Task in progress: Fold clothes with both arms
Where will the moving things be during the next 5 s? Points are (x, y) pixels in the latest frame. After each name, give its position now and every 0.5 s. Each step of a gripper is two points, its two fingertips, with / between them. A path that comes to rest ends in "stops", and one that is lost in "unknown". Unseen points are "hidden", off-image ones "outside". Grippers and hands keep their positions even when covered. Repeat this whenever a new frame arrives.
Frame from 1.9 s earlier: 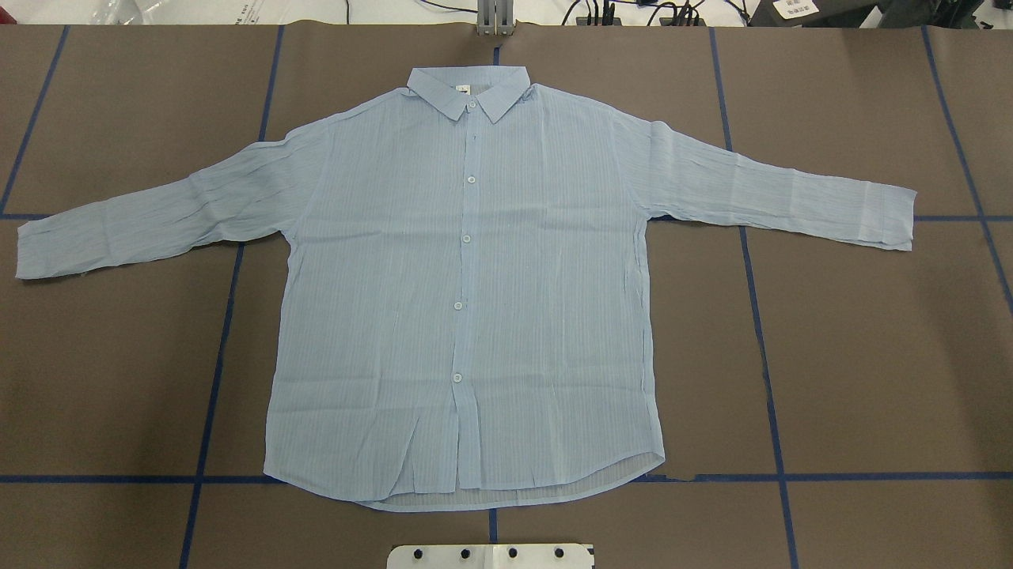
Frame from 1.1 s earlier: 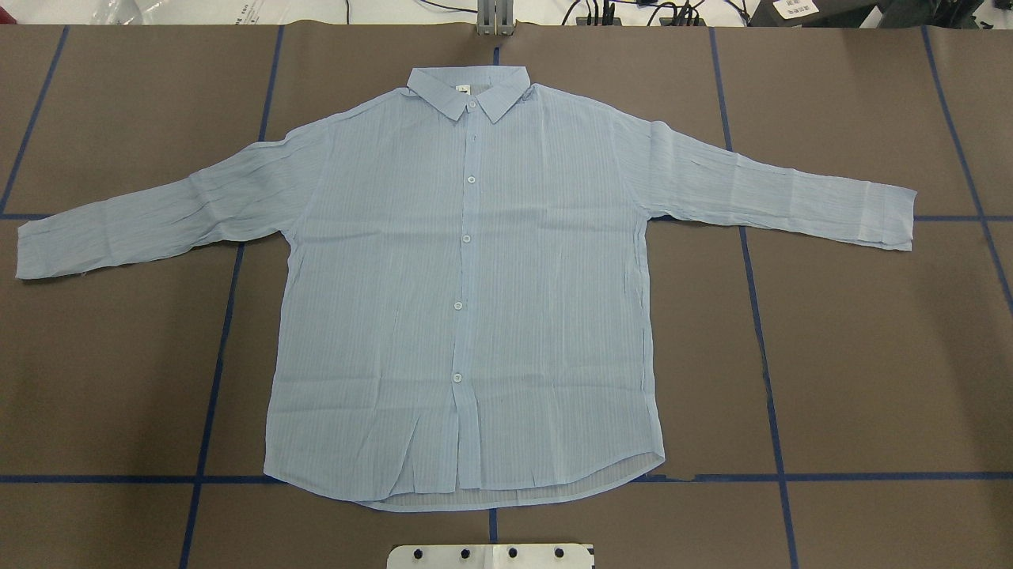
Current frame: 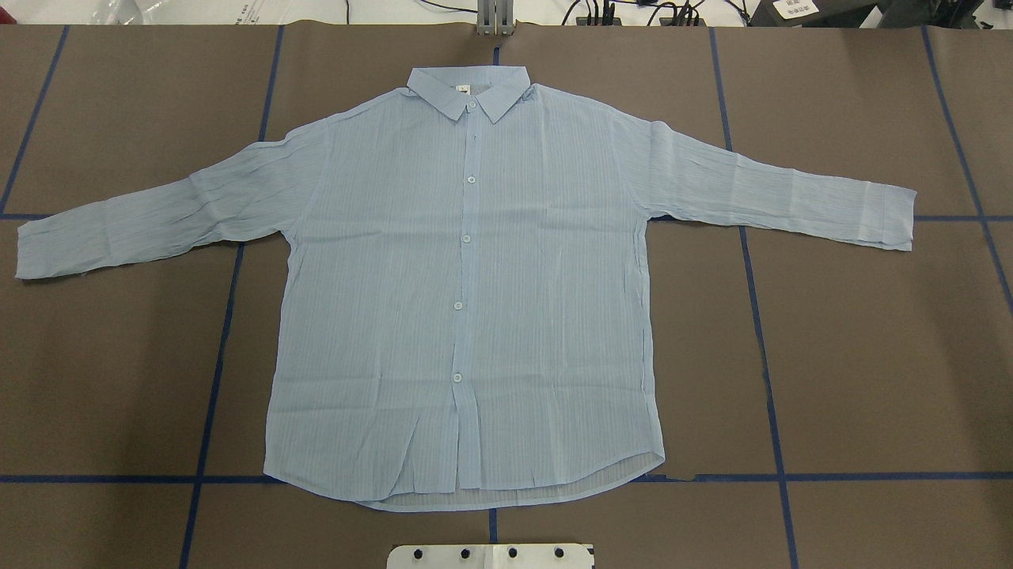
robot's right gripper: outside outside outside outside (928, 185)/(976, 173) (888, 180)/(936, 165) (887, 189)/(931, 175) (892, 198)/(930, 188) (897, 200)/(927, 193) (898, 197)/(921, 191) (902, 196)/(914, 193)

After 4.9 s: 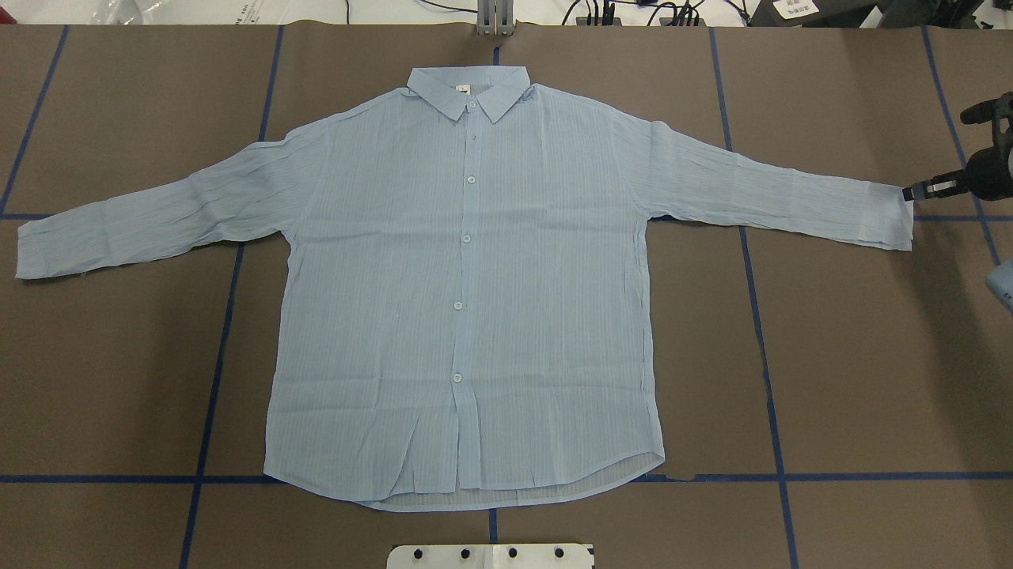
light blue shirt: (464, 284) (464, 284) (464, 284) (463, 284) (460, 282) (455, 281) (445, 284) (437, 287) stops
robot's right gripper: (903, 196)/(915, 193) (902, 196)/(913, 193) (910, 196)/(910, 196) (904, 163)/(904, 163) (852, 98)/(852, 98) (703, 50)/(703, 50) (548, 33)/(548, 33) (458, 72)/(458, 72) (408, 107)/(408, 107) (377, 114)/(377, 114) (354, 89)/(362, 92)

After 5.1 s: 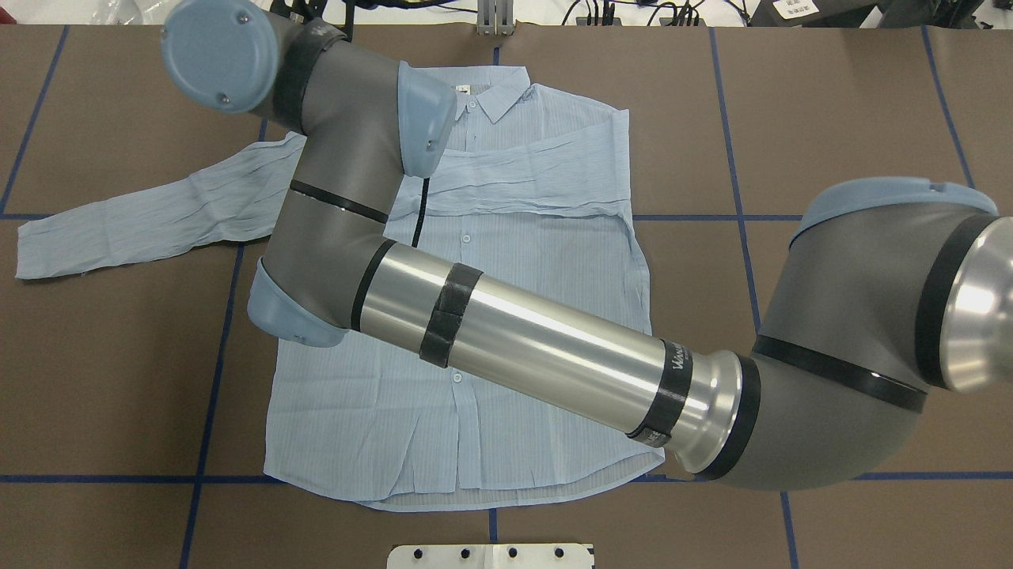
robot's left gripper: outside outside outside outside/(13, 192) outside/(5, 249) outside/(9, 279) outside/(26, 283) (9, 266)/(33, 282) (18, 265)/(36, 278) stops
robot's right gripper: (346, 80)/(362, 87) (367, 32)/(427, 59) (559, 54)/(620, 67) (777, 89)/(840, 88) (852, 128)/(910, 125) stops

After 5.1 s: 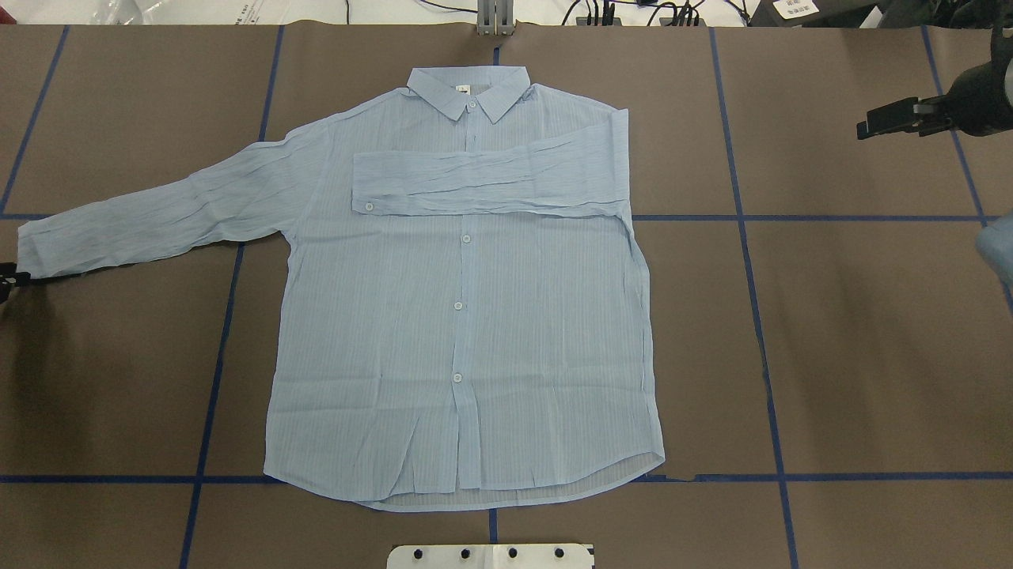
light blue shirt: (431, 292) (431, 292) (431, 292) (433, 292) (436, 292) (442, 294) (451, 296) (460, 298) stops
robot's left gripper: (17, 271)/(30, 280) (18, 273)/(28, 280) (20, 275)/(30, 282) (27, 281)/(31, 283) (53, 275)/(53, 275) (123, 213)/(124, 213) (263, 145)/(263, 145) (439, 151)/(440, 151) (522, 154)/(523, 154) (565, 206)/(566, 206) (569, 233)/(598, 237)

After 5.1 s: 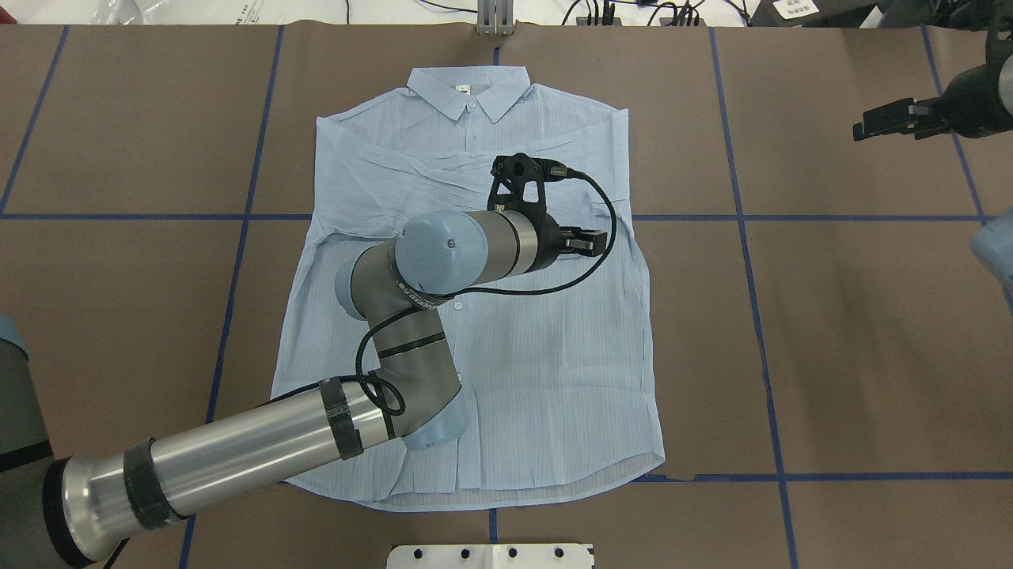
robot's left gripper: (563, 229)/(600, 235) (484, 201)/(535, 218) (343, 221)/(394, 247) (205, 303)/(255, 323) (215, 404)/(267, 416) (271, 430)/(325, 434) (271, 445)/(318, 449) (271, 466)/(315, 470) (264, 468)/(303, 471) (279, 469)/(285, 469) (288, 465)/(288, 465)
robot's right gripper: (854, 134)/(911, 132) (810, 143)/(866, 149) (708, 241)/(765, 252) (668, 386)/(730, 397) (657, 429)/(721, 439) stops

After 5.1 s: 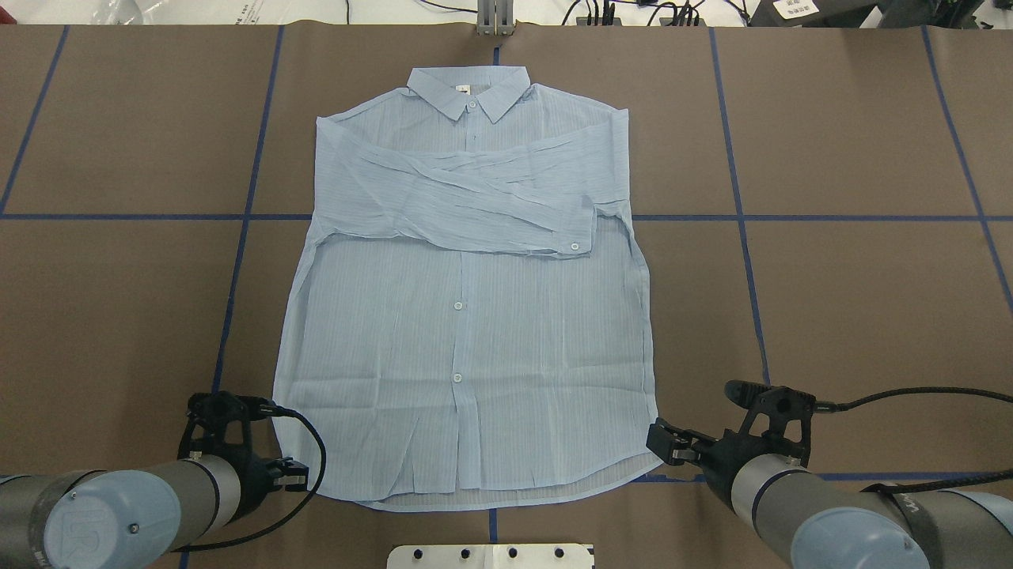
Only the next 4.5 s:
light blue shirt: (467, 300) (467, 300) (467, 300) (467, 300) (467, 300) (467, 300) (468, 306) (475, 329) (481, 353) (486, 363)
robot's left gripper: (290, 465)/(290, 465) (296, 464)/(296, 464) (296, 456)/(297, 456) (298, 457)/(298, 457) (297, 457)/(297, 457) (297, 457)/(297, 457) (297, 457)/(298, 457) (299, 457)/(300, 457) (266, 489)/(267, 489) (296, 412)/(297, 412)
robot's right gripper: (658, 426)/(721, 436) (654, 437)/(707, 444) (648, 448)/(682, 452) (649, 457)/(679, 460) (646, 461)/(669, 464) (651, 460)/(661, 461) (657, 457)/(658, 457) (664, 456)/(664, 456) (703, 524)/(703, 524) (702, 463)/(703, 463)

